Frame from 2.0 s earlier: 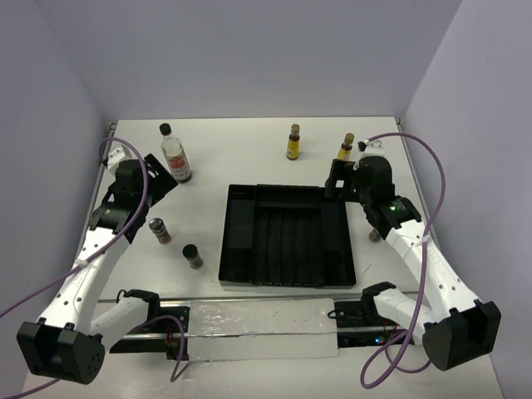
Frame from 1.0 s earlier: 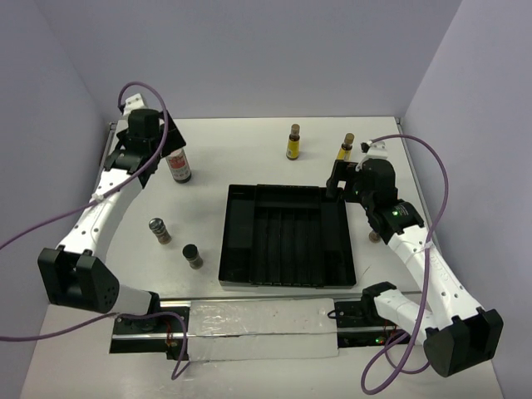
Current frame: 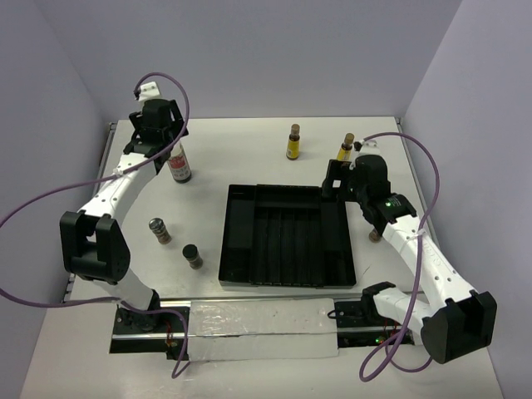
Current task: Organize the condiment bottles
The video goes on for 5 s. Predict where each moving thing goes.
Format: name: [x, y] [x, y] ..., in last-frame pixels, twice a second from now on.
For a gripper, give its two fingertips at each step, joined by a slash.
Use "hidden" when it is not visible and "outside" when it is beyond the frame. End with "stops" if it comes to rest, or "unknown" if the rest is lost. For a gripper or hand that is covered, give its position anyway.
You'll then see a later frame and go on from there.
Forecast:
clear bottle with red label: [175, 155] [175, 155] [175, 155] [182, 152] [229, 131] [273, 148] [288, 160] [288, 169] [291, 176] [288, 183] hidden
robot's left gripper: [154, 133]/[177, 125] [161, 135]/[179, 130] [164, 134]/[173, 131] [162, 131]/[172, 128] [217, 98]/[228, 98] [277, 119]/[287, 122] [284, 136]/[293, 139] [283, 145]/[293, 147] [288, 155]/[298, 158] [287, 162]/[297, 164] [288, 160]/[308, 165]
robot's right gripper: [323, 184]/[352, 186] [321, 185]/[349, 187] [320, 186]/[348, 187] [321, 184]/[349, 186] [342, 174]/[373, 179] [363, 173]/[396, 182] [363, 176]/[395, 185] [360, 177]/[392, 186] stops

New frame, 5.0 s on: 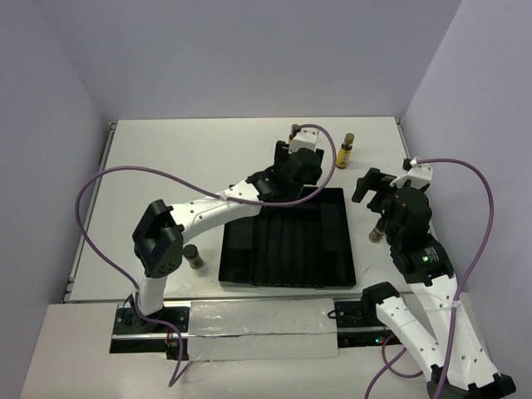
black-capped spice jar: [192, 256] [192, 256] [192, 256] [192, 256] [192, 256] hidden hidden hidden hidden [245, 209] [245, 209]
robot's left gripper: [286, 160]/[311, 166] [279, 155]/[309, 161] [201, 164]/[235, 157] [184, 237]/[211, 221] [180, 253]/[203, 234] [179, 259]/[197, 242] [181, 259]/[196, 246] [182, 258]/[193, 249] [219, 195]/[233, 190] [233, 189]/[246, 187] [239, 192]/[251, 190]
robot's right gripper: [359, 179]/[391, 186] [359, 179]/[391, 186] [355, 178]/[387, 185] [347, 180]/[378, 185] [345, 181]/[376, 186] [344, 180]/[374, 185] [343, 180]/[374, 185] [342, 181]/[373, 185] [345, 181]/[375, 185] stops

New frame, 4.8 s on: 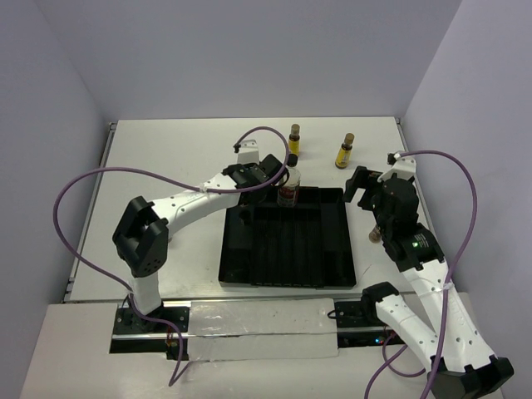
clear-capped spice grinder: [160, 231] hidden hidden hidden [160, 231] [160, 231] [160, 231] [160, 230] [160, 227] hidden [244, 218]
robot's left gripper: [238, 191]/[251, 189] [235, 201]/[247, 199] [234, 201]/[247, 198] [227, 206]/[252, 202] [219, 186]/[247, 178] [143, 209]/[167, 188] [139, 232]/[162, 213] [149, 235]/[166, 220] [152, 229]/[162, 220] [211, 197]/[225, 194] [234, 211]/[247, 210]

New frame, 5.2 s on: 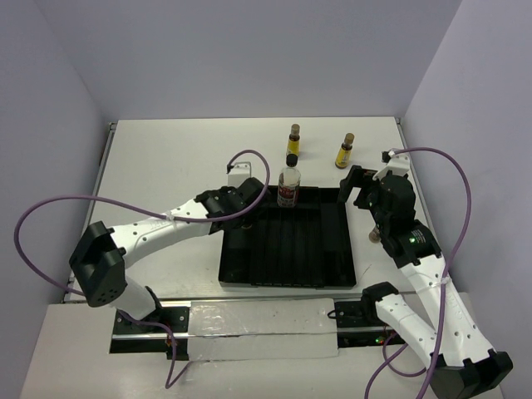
brown spice jar: [378, 230] [378, 230] [378, 230] [378, 230] [378, 230] [378, 229] [373, 215] [368, 202] [322, 205] [271, 238] [240, 253]
robot's left gripper: [237, 213]/[251, 213] [236, 219]/[249, 218] [234, 221]/[247, 220] [223, 222]/[249, 220] [214, 188]/[243, 182] [212, 192]/[241, 187] [211, 193]/[241, 188] [206, 191]/[235, 184] [154, 178]/[180, 161] [143, 176]/[169, 158] [142, 177]/[168, 159]
robot's right gripper: [342, 181]/[373, 185] [342, 181]/[373, 185] [342, 182]/[373, 186] [363, 186]/[396, 195] [373, 209]/[403, 219] [374, 222]/[400, 232] [377, 218]/[391, 224] [377, 208]/[391, 214] [319, 197]/[334, 195] [255, 241]/[266, 231] [231, 246]/[243, 235]

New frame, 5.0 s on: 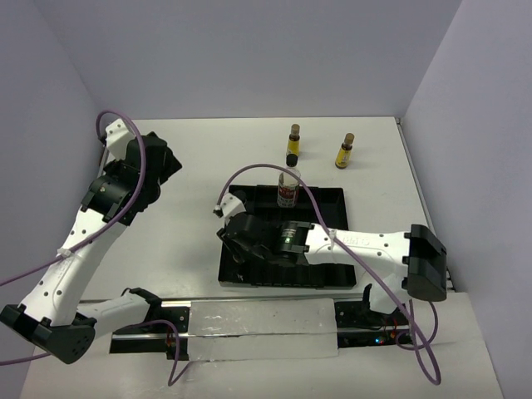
small yellow-label bottle: [345, 151] [345, 151] [345, 151] [345, 151] [345, 151] [345, 151] [345, 151] [345, 151] [347, 157] [353, 172] [357, 187]
robot's right gripper: [231, 247]/[242, 236] [226, 250]/[237, 239] [226, 253]/[238, 241] [230, 247]/[252, 227] [326, 183]/[359, 183] [339, 152]/[368, 158] [335, 135]/[360, 141] [340, 136]/[360, 141] [346, 140]/[355, 142] [362, 116]/[372, 119] [364, 169]/[375, 171]

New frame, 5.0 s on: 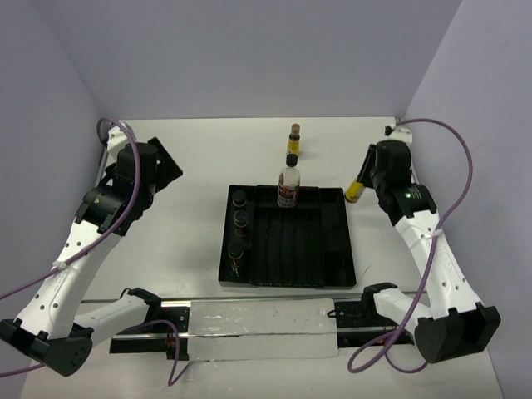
small yellow-label bottle: [358, 186] [346, 199] [339, 203] [336, 201] [332, 202] stops
small yellow-label bottle: [293, 142] [293, 142] [293, 142] [293, 142] [293, 142] [293, 142] [293, 142] [293, 142] [294, 141] [297, 140] [314, 116]
robot's right gripper: [364, 169]/[375, 171] [348, 185]/[359, 186] [339, 189]/[349, 190] [337, 188]/[347, 189] [327, 188]/[349, 190] [321, 160]/[344, 162] [298, 137]/[320, 138] [285, 125]/[307, 127] [286, 130]/[301, 131] [291, 129]/[300, 130] [319, 98]/[329, 100]

